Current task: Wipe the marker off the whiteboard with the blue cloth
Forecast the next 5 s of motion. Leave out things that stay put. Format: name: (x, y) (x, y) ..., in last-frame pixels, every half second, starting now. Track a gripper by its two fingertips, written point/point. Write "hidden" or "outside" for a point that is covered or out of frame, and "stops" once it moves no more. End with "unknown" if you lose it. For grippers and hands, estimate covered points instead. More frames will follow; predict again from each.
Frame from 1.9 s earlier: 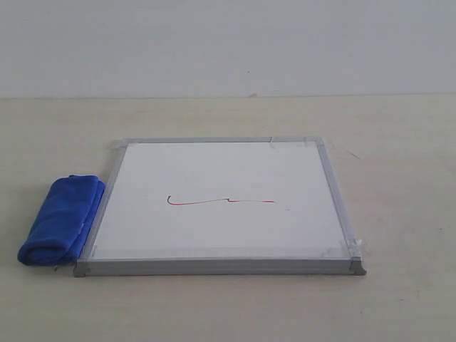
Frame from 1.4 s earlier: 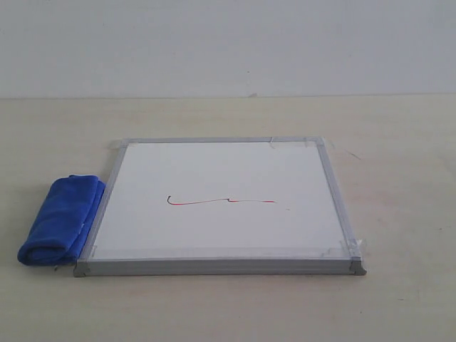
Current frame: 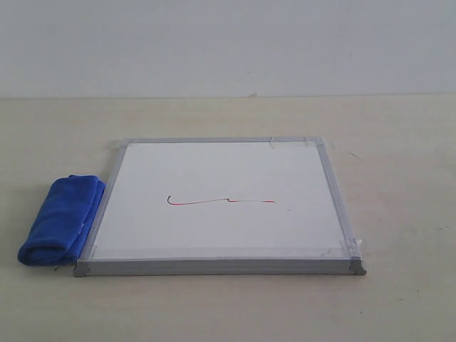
robot's left gripper: outside outside outside outside outside outside outside outside (18, 122)/(30, 122) (31, 208)/(81, 198) (40, 201)/(89, 200)

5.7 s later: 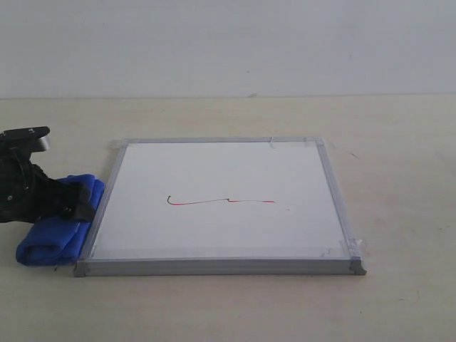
blue cloth: (61, 220) (61, 216) (110, 172) (152, 169) (189, 187) (160, 182) (135, 186) (121, 194) (183, 212) (196, 201) (219, 197)
robot's left gripper: (45, 220)/(91, 219) (67, 217)/(76, 217) (108, 140)/(116, 142) (154, 186)/(161, 189) (209, 201)/(215, 206) (148, 190)/(155, 191) (211, 219)/(217, 223) (118, 203)/(126, 208) (176, 217)/(183, 222) (234, 219)/(240, 225) (199, 189)/(205, 193)

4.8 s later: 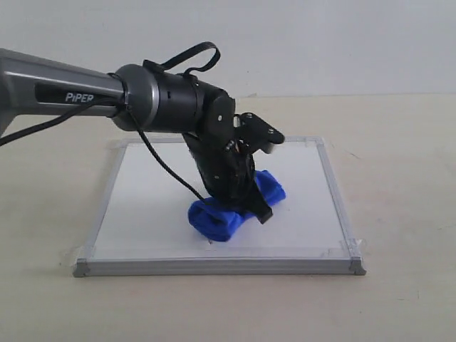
blue cloth: (236, 206) (208, 188) (250, 201) (231, 197) (259, 202) (246, 202) (232, 202) (270, 209) (271, 191) (313, 187) (354, 155)
robot's left gripper: (236, 206)/(242, 211) (223, 198)/(229, 204) (231, 186)/(238, 191) (254, 213)/(260, 218) (238, 195)/(245, 198) (284, 226)/(290, 232) (236, 206)/(243, 211) (269, 205)/(276, 210) (304, 228)/(311, 235) (317, 190)/(327, 192) (354, 152)/(364, 149)

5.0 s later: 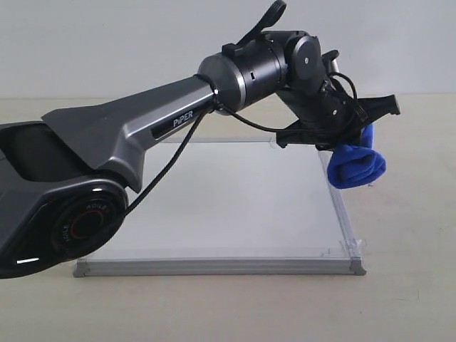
blue cloth: (354, 155) (363, 170) (362, 174) (361, 178) (361, 181) (362, 185) stops
robot's left gripper: (354, 152)/(364, 149) (364, 165)/(374, 162) (365, 174)/(374, 170) (362, 176)/(372, 174) (359, 180)/(369, 177) (347, 187)/(379, 177) (338, 185)/(395, 173) (302, 154)/(358, 153) (287, 119)/(290, 120) (259, 115)/(262, 116) (187, 117)/(191, 118)

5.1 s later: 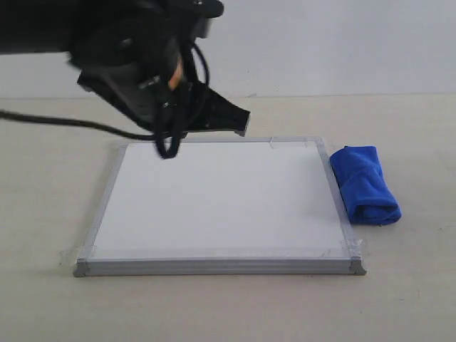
robot's left gripper: (179, 126)/(182, 127) (117, 164)/(121, 165) (91, 176)/(95, 177) (30, 140)/(35, 140) outside outside outside outside outside outside outside

